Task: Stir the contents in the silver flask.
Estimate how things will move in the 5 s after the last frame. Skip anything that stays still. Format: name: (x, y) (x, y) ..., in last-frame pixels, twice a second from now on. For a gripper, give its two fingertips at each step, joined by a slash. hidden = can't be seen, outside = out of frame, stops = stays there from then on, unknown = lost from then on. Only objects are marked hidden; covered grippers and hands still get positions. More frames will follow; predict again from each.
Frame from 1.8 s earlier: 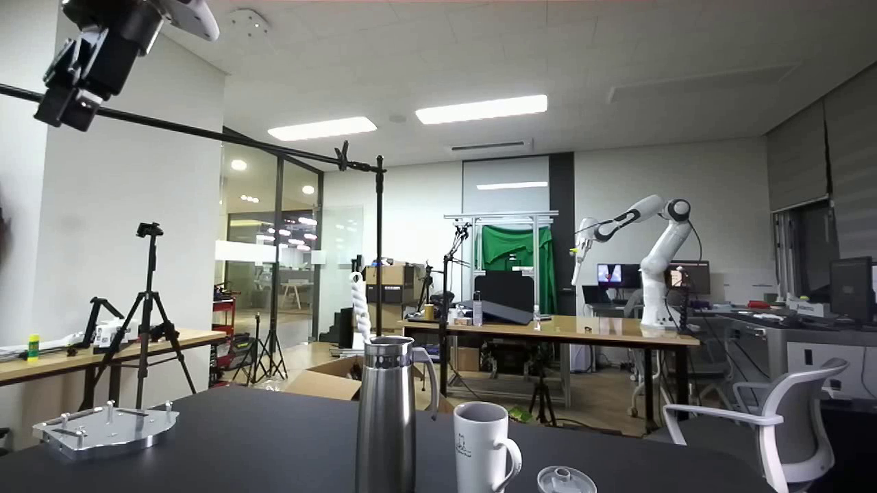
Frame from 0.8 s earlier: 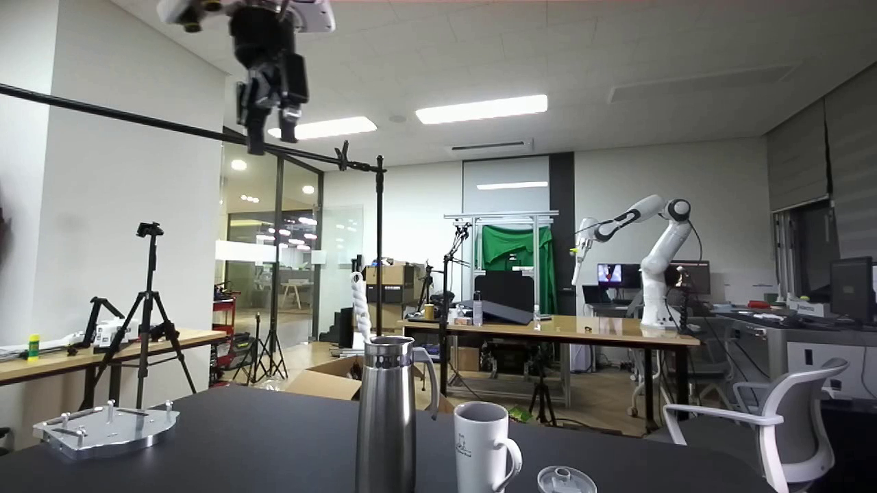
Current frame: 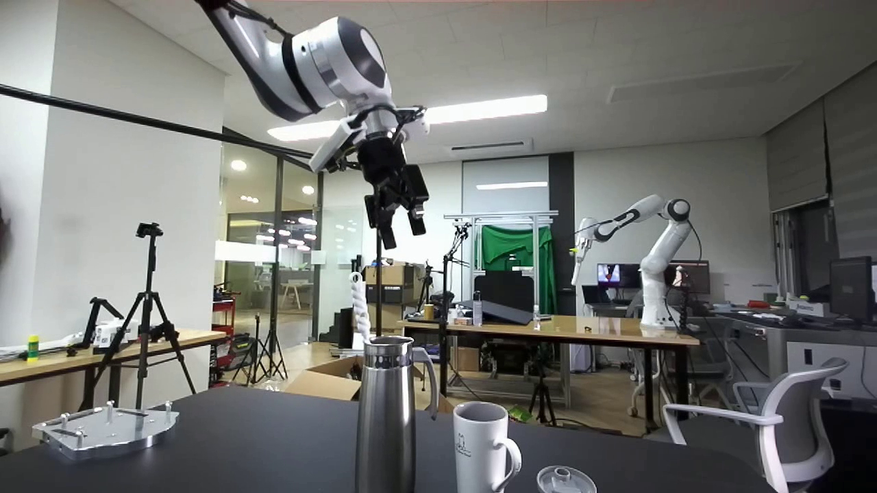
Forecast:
white twisted stirrer: (373, 352) (373, 352) (373, 352) (373, 352) (375, 343) (377, 300) (400, 308) (393, 338) (370, 349) (370, 354) (364, 308)
gripper: (420, 235)/(393, 248) (388, 283)/(364, 287) (369, 311)/(349, 308) (369, 317)/(361, 315) (372, 304)/(369, 303) (365, 260)/(362, 260) (401, 275)/(397, 274) (402, 307)/(397, 305) (375, 318)/(370, 317) (372, 326)/(368, 324) (354, 278)/(349, 277)

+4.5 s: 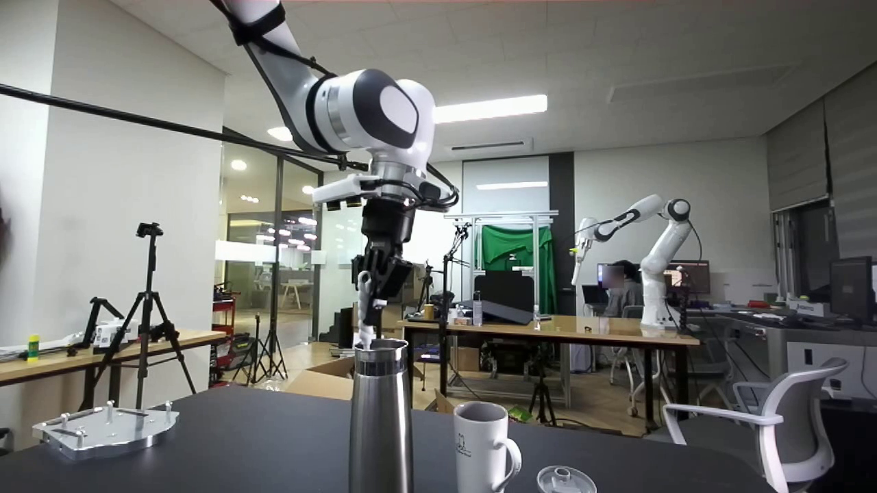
white twisted stirrer: (370, 355) (364, 305) (372, 299) (378, 327) (369, 312) (379, 307) (385, 314) (376, 312) (375, 297) (378, 318) (378, 340)
gripper: (372, 326)/(367, 324) (353, 272)/(348, 271) (363, 249)/(358, 249) (387, 298)/(381, 297) (377, 291)/(371, 290) (381, 249)/(375, 249) (408, 303)/(401, 302) (381, 278)/(374, 278) (364, 247)/(357, 247) (380, 261)/(373, 261) (388, 319)/(382, 318)

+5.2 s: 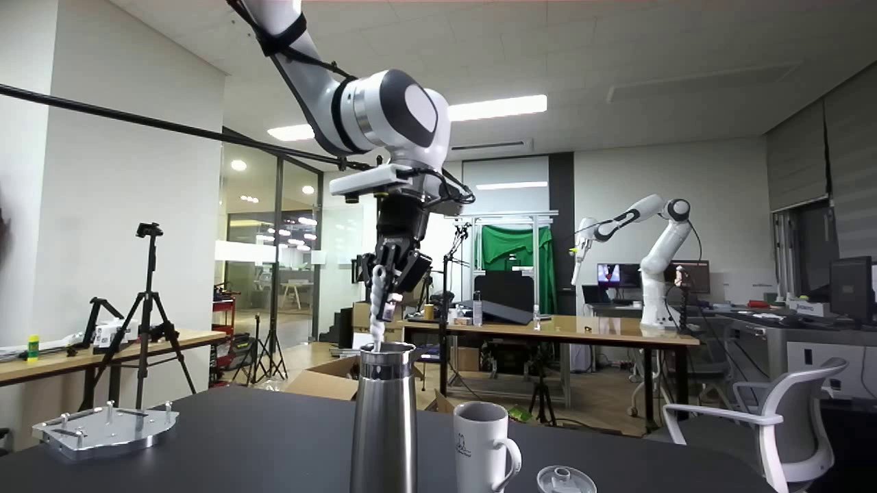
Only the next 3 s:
white twisted stirrer: (377, 349) (372, 302) (370, 302) (368, 313) (366, 303) (365, 346) (377, 356)
gripper: (384, 322)/(378, 321) (366, 267)/(360, 267) (372, 262)/(365, 262) (384, 304)/(378, 304) (363, 269)/(356, 269) (358, 246)/(341, 247) (363, 245)/(334, 246)

